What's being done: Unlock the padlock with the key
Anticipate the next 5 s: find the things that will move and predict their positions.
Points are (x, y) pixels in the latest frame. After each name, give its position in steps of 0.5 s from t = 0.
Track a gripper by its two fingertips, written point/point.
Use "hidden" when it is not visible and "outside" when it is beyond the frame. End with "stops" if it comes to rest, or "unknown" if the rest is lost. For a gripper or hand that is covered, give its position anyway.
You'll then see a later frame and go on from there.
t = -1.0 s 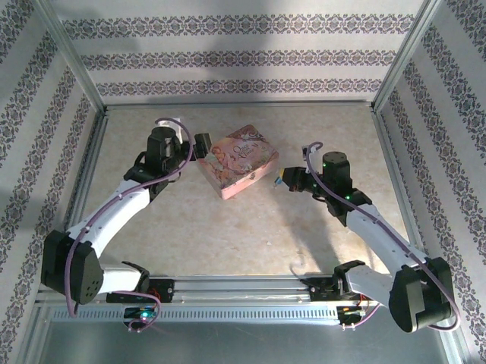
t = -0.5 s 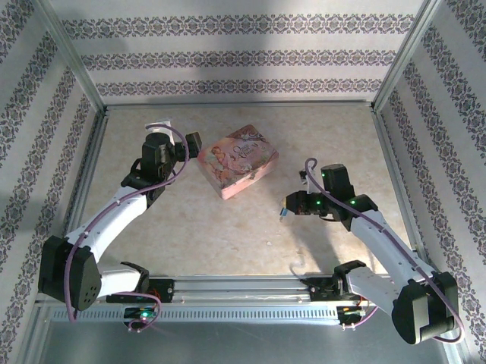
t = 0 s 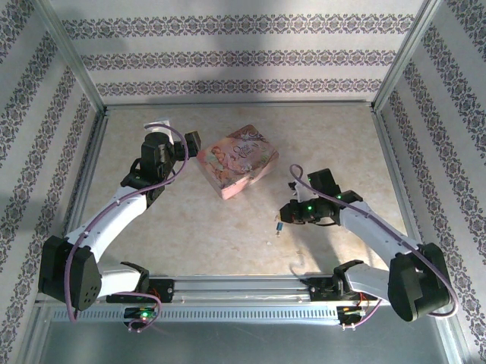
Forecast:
small blue padlock with keys: (279, 226) (271, 235) stops
robot's left gripper: (165, 137)/(192, 133) (163, 138)/(191, 133) (162, 139)/(189, 134) (153, 138)/(181, 133) (141, 144)/(170, 137) (138, 157)/(167, 151) (139, 171)/(167, 167) (143, 168)/(171, 167) (148, 171)/(174, 171) (146, 171)/(173, 173) (141, 166)/(167, 166)
robot's right gripper: (279, 217)/(279, 217) (271, 226)/(271, 226) (267, 226)/(268, 226) (275, 205)/(282, 205) (303, 176)/(318, 178) (324, 170)/(351, 174) (326, 167)/(352, 170) (317, 169)/(341, 171) (315, 167)/(340, 168) stops

